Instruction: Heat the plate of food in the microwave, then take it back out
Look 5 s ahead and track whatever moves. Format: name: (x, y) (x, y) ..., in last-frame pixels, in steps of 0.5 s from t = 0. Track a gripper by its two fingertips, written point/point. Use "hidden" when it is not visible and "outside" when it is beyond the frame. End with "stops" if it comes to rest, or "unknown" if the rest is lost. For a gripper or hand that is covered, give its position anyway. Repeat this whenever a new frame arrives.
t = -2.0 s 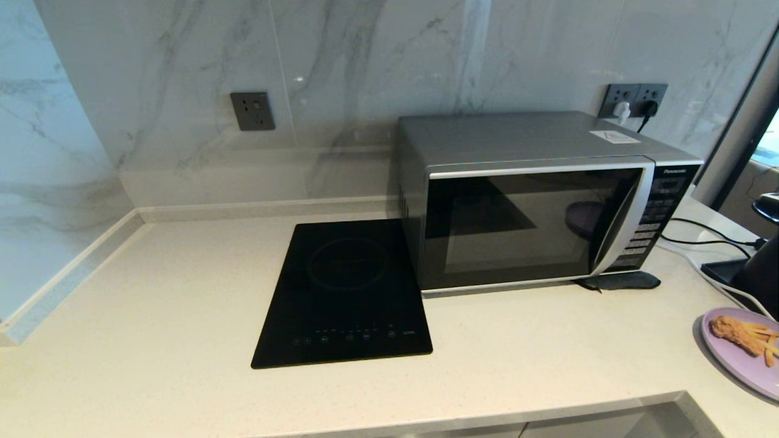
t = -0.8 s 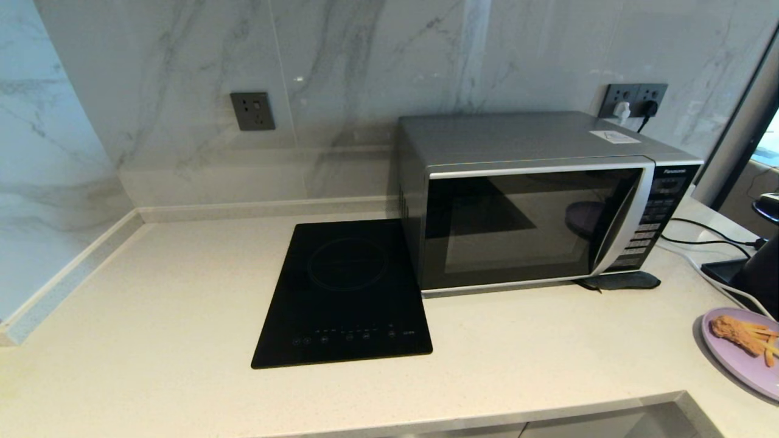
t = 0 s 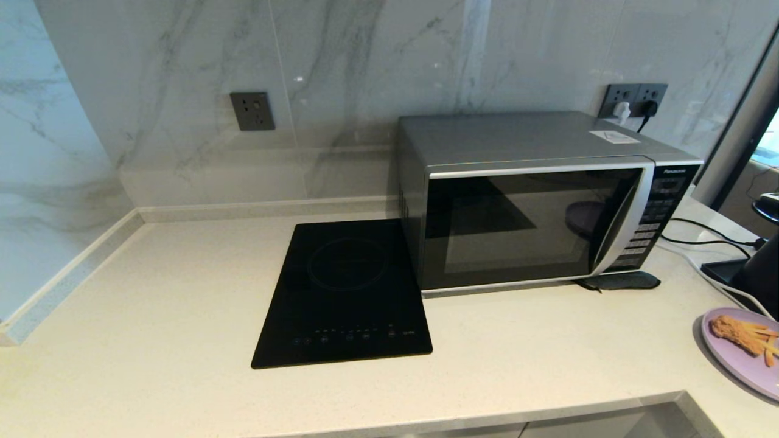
robot's right gripper: outside outside outside outside (752, 234)/outside (722, 222)/outside (667, 227)/(744, 246) (630, 220)/(695, 236) (635, 223)/(696, 238) (641, 224)/(702, 239) (663, 228)/(681, 232)

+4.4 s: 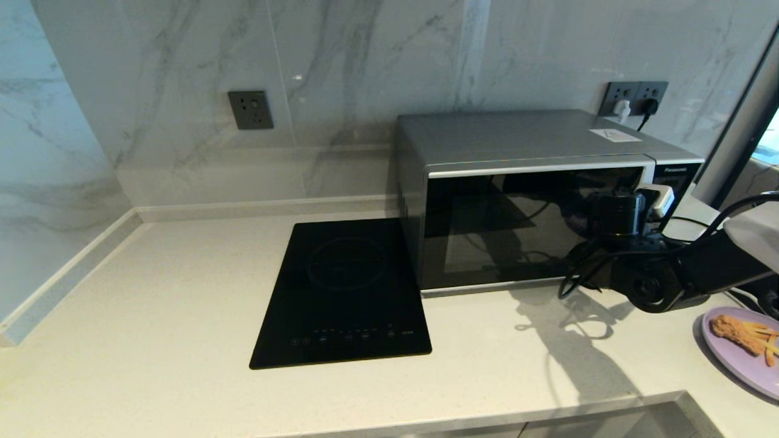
robot's right gripper: (641, 223)/(702, 239) (654, 226)/(687, 234) (680, 231)/(681, 231) (678, 245)/(680, 246) (675, 245)/(700, 251) (626, 237)/(681, 249) (597, 234)/(659, 246) (579, 231)/(637, 241) (588, 228)/(645, 238) (601, 225)/(659, 235) (616, 220)/(677, 231)

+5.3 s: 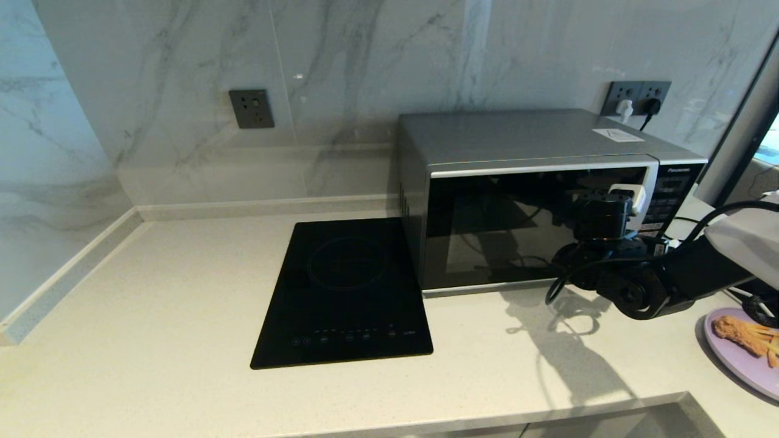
silver-framed black microwave door: (529, 226) (536, 228) (543, 231) (550, 233) (552, 235) stops
robot's right gripper: (617, 222)/(677, 233) (630, 227)/(659, 232) (650, 237)/(654, 238) (661, 244)/(665, 245) (663, 252)/(668, 253) (631, 258)/(632, 258) (625, 221)/(628, 222) (726, 60)/(729, 60) outside outside (629, 34)/(631, 34)

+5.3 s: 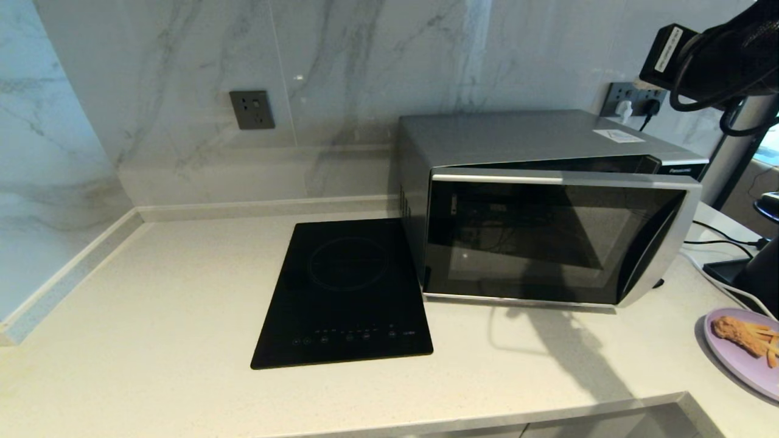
silver-framed black microwave door: (555, 237) (555, 237) (555, 237) (555, 237) (560, 241) (570, 252) (575, 257) (577, 259) (581, 265) (590, 283) (570, 300)
robot's right gripper: (642, 71)/(644, 72) (659, 118)/(661, 119) (664, 143)/(666, 144) (660, 156)/(662, 157) (662, 167)/(664, 167) (686, 181)/(687, 182) (714, 182)/(716, 183) (687, 182)/(689, 183) (685, 193)/(687, 193) (700, 219)/(702, 220) (698, 259)/(700, 259)

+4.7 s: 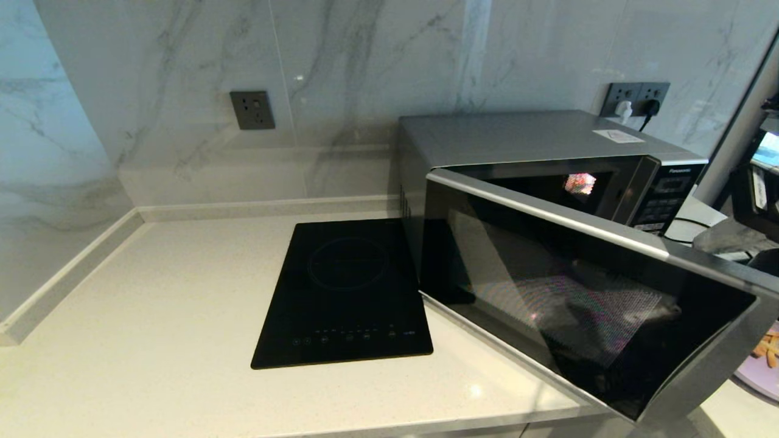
silver-framed black microwave door: (594, 294) (549, 305) (504, 315) (473, 324) (499, 327) (496, 327) (490, 326) stops
robot's right gripper: (703, 234)/(705, 235) (697, 277)/(699, 278) (709, 278)/(711, 279) (757, 255)/(760, 256) outside outside outside outside outside outside outside

